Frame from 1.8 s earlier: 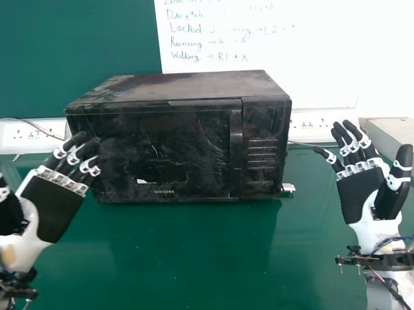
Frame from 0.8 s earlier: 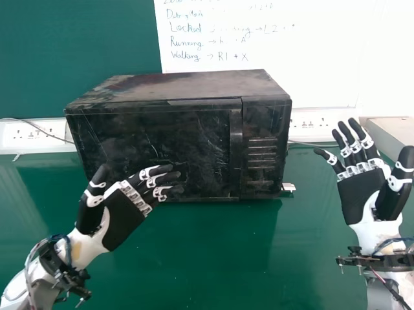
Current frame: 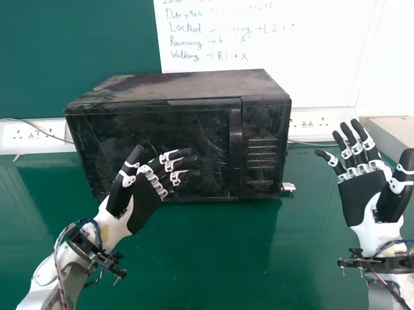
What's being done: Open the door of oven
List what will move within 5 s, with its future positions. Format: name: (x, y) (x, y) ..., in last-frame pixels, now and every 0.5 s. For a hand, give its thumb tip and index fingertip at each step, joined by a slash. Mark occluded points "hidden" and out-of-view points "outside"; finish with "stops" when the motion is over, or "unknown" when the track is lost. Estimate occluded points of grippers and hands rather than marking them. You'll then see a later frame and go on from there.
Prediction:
left robot hand: (140, 146)/(191, 150) (144, 134)/(193, 139) (151, 129)/(198, 138) (159, 125)/(202, 138) (166, 121)/(207, 137) (180, 119)/(215, 136) (190, 116)/(220, 134) (196, 114)/(222, 133) (199, 112)/(225, 133) (203, 110)/(228, 132) (209, 110)/(233, 133)
right robot hand: (409, 149)/(354, 119) (409, 150)/(352, 119) (406, 150)/(350, 120) (402, 149)/(348, 120) (399, 148)/(347, 121) (400, 149)/(348, 121) (401, 149)/(351, 120) (403, 149)/(353, 119) stops

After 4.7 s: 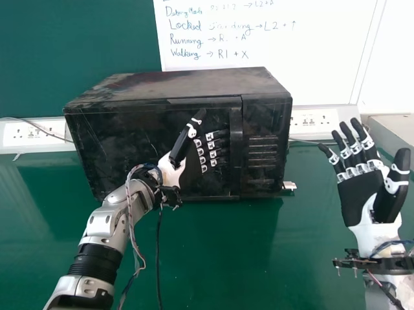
left robot hand: (204, 110)/(229, 132) (212, 110)/(235, 133) (220, 111)/(241, 135) (227, 111)/(248, 137) (234, 112)/(255, 139) (237, 112)/(258, 138) (238, 112)/(259, 139) (239, 113)/(261, 141) (241, 114)/(263, 145) (238, 116)/(262, 147) (234, 121)/(260, 153)
right robot hand: (404, 149)/(353, 119) (405, 149)/(352, 119) (406, 148)/(351, 119) (408, 148)/(351, 119) (407, 148)/(350, 120) (408, 148)/(350, 121) (409, 149)/(350, 122) (410, 150)/(350, 124) (412, 152)/(352, 126) (413, 154)/(354, 127) (413, 153)/(352, 129)

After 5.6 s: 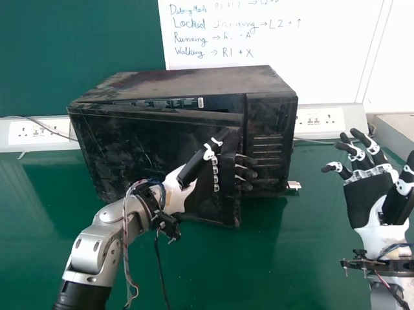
black microwave oven door: (162, 162) (159, 166) (157, 171) (153, 174) (149, 179) (143, 184) (133, 190) (120, 195) (102, 199) (78, 203) (44, 208)
left robot hand: (228, 129)/(257, 161) (220, 138)/(251, 171) (211, 146)/(244, 181) (198, 150)/(234, 189) (180, 155)/(221, 195) (158, 163)/(206, 205) (125, 175)/(180, 219) (78, 193)/(145, 233) (24, 210)/(105, 247) (2, 214)/(89, 253) outside
right robot hand: (413, 151)/(353, 130) (413, 149)/(353, 128) (413, 147)/(352, 126) (412, 147)/(351, 126) (413, 148)/(351, 127) (413, 146)/(352, 127) (413, 143)/(353, 127) (413, 144)/(355, 126) (413, 144)/(356, 129) (407, 138)/(353, 139) (393, 137)/(353, 140)

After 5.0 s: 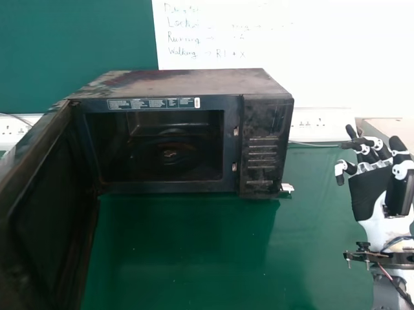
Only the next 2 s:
black microwave oven door: (44, 208) (32, 208) (29, 206) (26, 206) (22, 206)
right robot hand: (393, 137)/(353, 140) (409, 137)/(354, 133) (413, 144)/(352, 130) (413, 142)/(353, 128) (413, 138)/(354, 127)

